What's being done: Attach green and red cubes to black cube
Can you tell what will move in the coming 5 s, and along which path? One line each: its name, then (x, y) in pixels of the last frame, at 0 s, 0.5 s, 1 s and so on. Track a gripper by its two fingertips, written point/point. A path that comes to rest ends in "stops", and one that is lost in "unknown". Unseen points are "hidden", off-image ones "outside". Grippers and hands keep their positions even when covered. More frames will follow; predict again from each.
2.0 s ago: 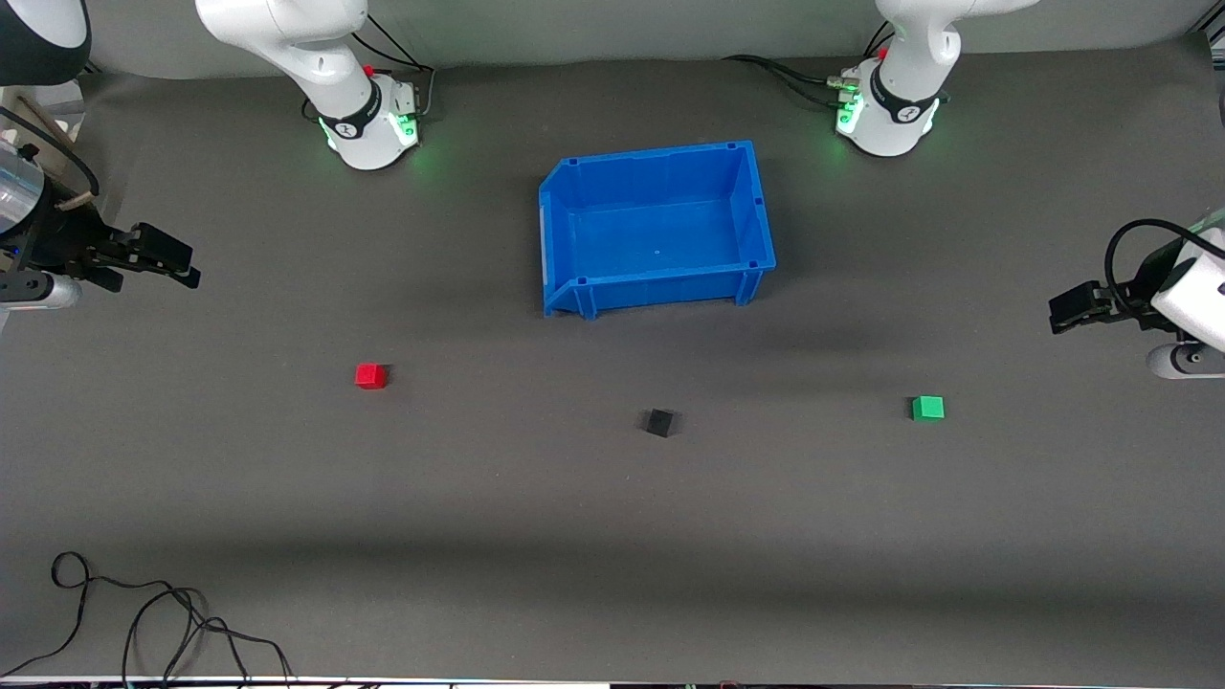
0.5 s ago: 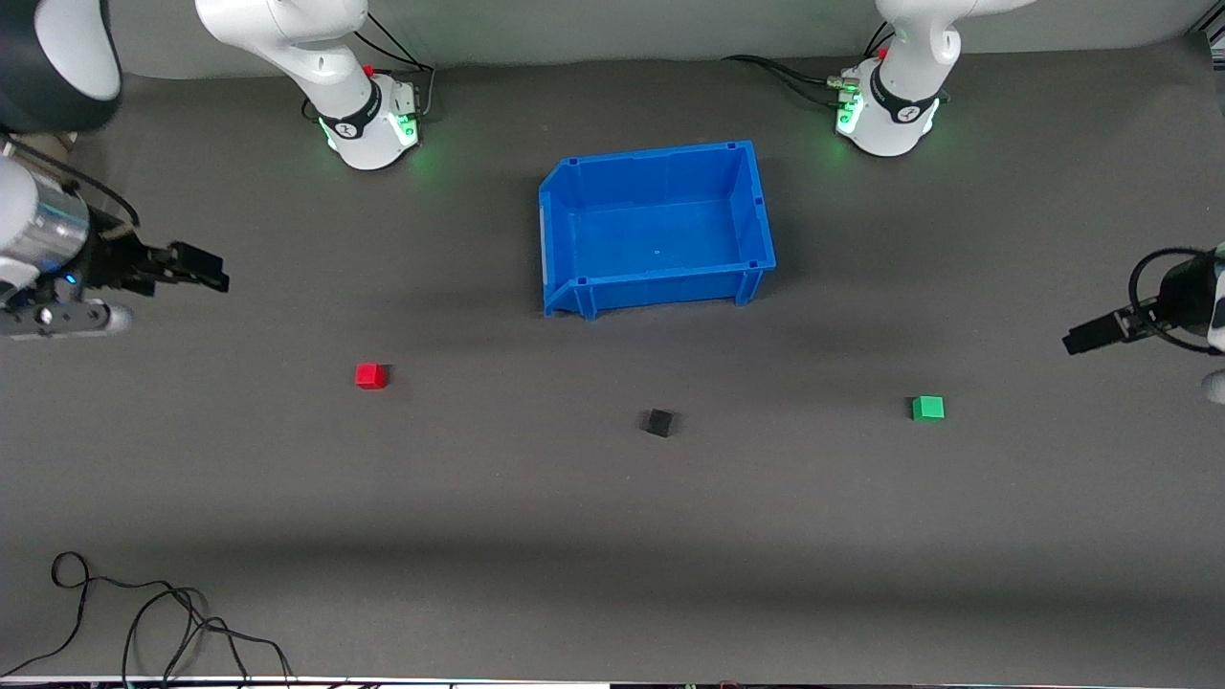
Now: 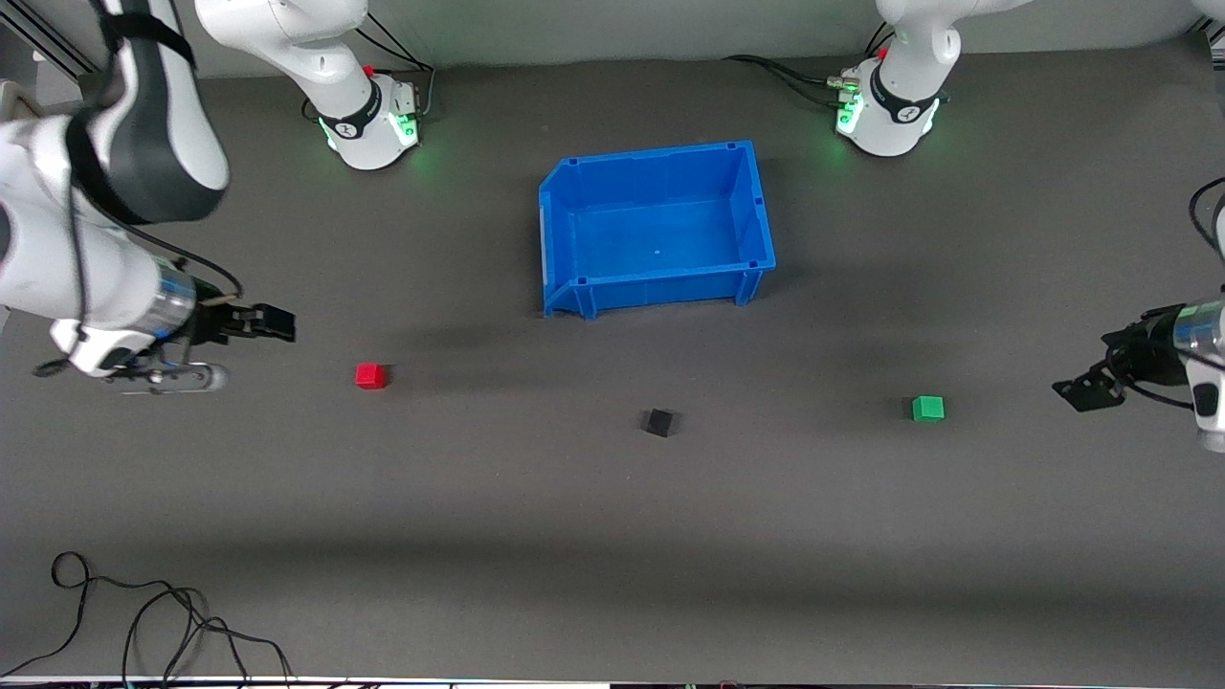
red cube: (371, 377) (371, 377) (371, 377) (371, 377) hidden hidden hidden hidden (404, 360) (445, 363) (503, 383)
green cube: (928, 408) (928, 408) (928, 408) (928, 408) (929, 408) (931, 411) (932, 411) (933, 411) (934, 411) (930, 424) (879, 446)
robot's left gripper: (1058, 390)/(1103, 345) (1027, 417)/(1046, 363) (973, 432)/(979, 382) (949, 436)/(952, 389) (934, 434)/(933, 393) (930, 426)/(929, 401) (930, 426)/(928, 395) (930, 429)/(927, 398) (932, 428)/(929, 396) (937, 434)/(934, 412) (859, 455)/(855, 433)
robot's right gripper: (233, 339)/(293, 337) (290, 361)/(343, 361) (325, 372)/(373, 375) (342, 383)/(387, 386) (347, 385)/(391, 388) (354, 385)/(388, 388) (363, 386)/(382, 387) (366, 380)/(384, 383) (362, 368)/(380, 377) (443, 359)/(453, 377) (509, 380)/(511, 403)

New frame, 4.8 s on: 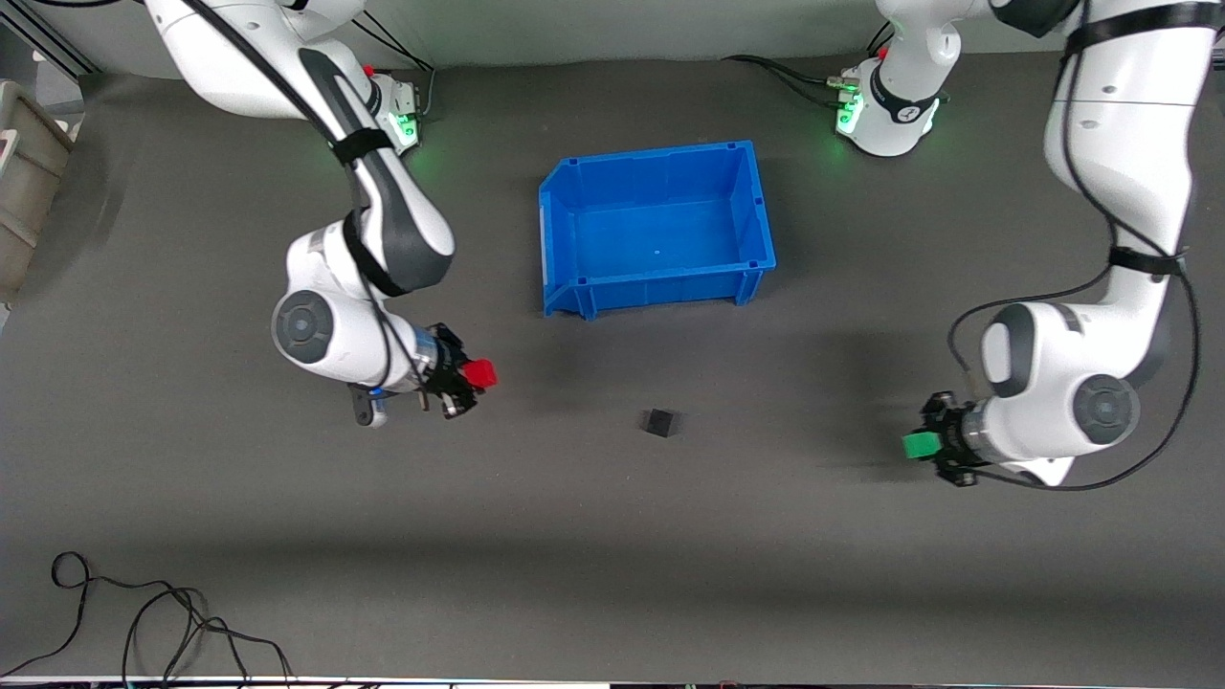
red cube: (480, 373) (529, 395) (576, 413) (607, 414) (612, 419) (618, 423) (626, 422) (634, 422) (637, 430) stops
green cube: (921, 446) (829, 446) (743, 445) (702, 434) (696, 432) (690, 430) stops
robot's left gripper: (918, 457)/(912, 434) (813, 466)/(809, 443) (739, 456)/(737, 434) (705, 448)/(704, 427) (698, 446)/(697, 425) (693, 444)/(692, 423) (688, 441)/(687, 421) (687, 440)/(686, 420) (685, 443)/(684, 423) stops
robot's right gripper: (477, 370)/(482, 392) (545, 392)/(544, 415) (570, 404)/(567, 427) (600, 404)/(597, 426) (602, 410)/(598, 431) (613, 415)/(609, 436) (621, 410)/(617, 431) (628, 413)/(623, 433) (629, 419)/(624, 439) (631, 426)/(627, 446) (634, 430)/(629, 450)

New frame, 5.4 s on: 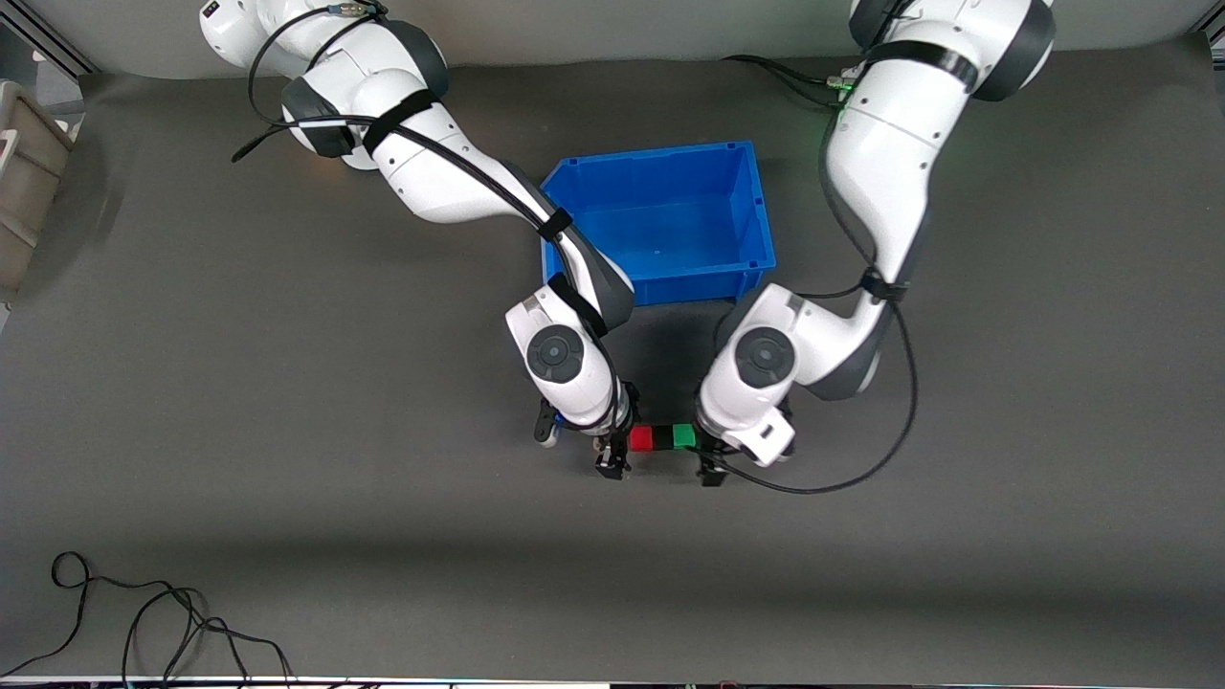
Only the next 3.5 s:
robot's left gripper: (699, 472)/(694, 421) (803, 481)/(802, 422) (913, 427)/(953, 379) (1014, 358)/(1074, 333) (1042, 330)/(1117, 323) (1056, 324)/(1135, 318) stops
robot's right gripper: (635, 423)/(626, 467) (587, 417)/(583, 475) (447, 345)/(467, 409) (235, 263)/(281, 313) (162, 280)/(229, 292) (158, 301)/(225, 303) (169, 294)/(236, 294) (149, 294)/(215, 297)

